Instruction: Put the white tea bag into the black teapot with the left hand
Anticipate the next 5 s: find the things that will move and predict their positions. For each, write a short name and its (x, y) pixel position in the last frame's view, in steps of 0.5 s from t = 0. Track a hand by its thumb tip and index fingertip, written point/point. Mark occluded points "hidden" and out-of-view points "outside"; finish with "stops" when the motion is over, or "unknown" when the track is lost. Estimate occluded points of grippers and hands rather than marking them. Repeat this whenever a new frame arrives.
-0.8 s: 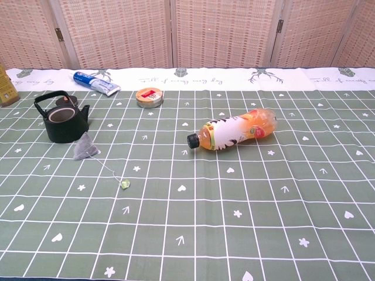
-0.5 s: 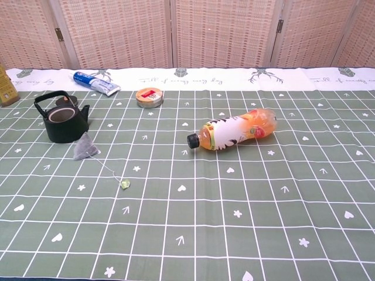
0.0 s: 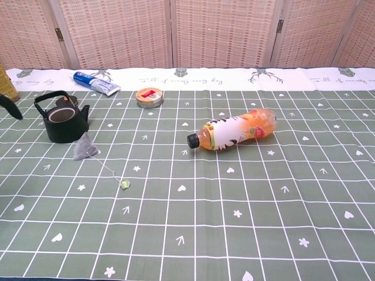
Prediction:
white tea bag with string and tag: (86, 148) (86, 148) hidden hidden hidden hidden (86, 148) (115, 126) (85, 96) (107, 93) (103, 100)
left robot hand: (0, 146)/(21, 118) (63, 173)/(81, 152) (100, 189)/(117, 172) (113, 191)/(127, 177) (118, 188)/(127, 180) (122, 186)/(125, 181) (116, 156)/(118, 151) (95, 75)/(95, 69) (79, 26)/(78, 20) (67, 24)/(66, 18) (56, 32)/(55, 26)

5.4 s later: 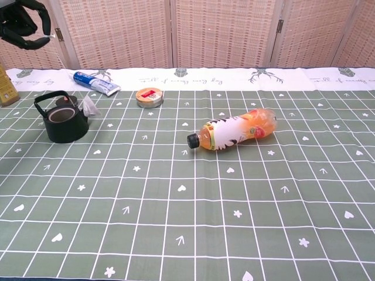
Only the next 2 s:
white tea bag with string and tag: (90, 107) (77, 96) (51, 111) (59, 118) (60, 122)
left robot hand: (47, 39)/(47, 33) (36, 34)/(35, 28) (24, 40)/(23, 35) (43, 77)/(43, 71) (53, 112)/(63, 96)

